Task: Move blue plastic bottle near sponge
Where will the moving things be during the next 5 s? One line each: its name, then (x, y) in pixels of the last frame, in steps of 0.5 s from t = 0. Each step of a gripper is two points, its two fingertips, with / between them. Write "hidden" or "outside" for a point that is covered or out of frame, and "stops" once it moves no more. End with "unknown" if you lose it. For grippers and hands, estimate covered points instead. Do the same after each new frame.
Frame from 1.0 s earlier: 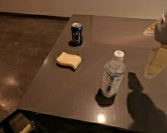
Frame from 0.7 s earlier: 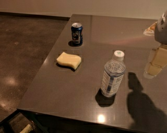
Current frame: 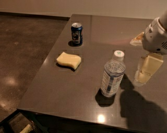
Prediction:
clear plastic water bottle: (113, 75) (113, 75) (113, 75) (112, 75) (111, 74) (102, 66) (89, 61) (81, 58) (77, 57) (77, 58) (77, 59)
robot gripper: (137, 84)/(130, 43) (129, 91)/(121, 51) (125, 93)/(116, 54) (116, 88)/(110, 59) (109, 80)/(109, 64) (99, 74)/(100, 58) (85, 67)/(86, 52) (77, 64)/(79, 50) (73, 63)/(75, 49) (72, 64)/(74, 50) (72, 64)/(74, 51)

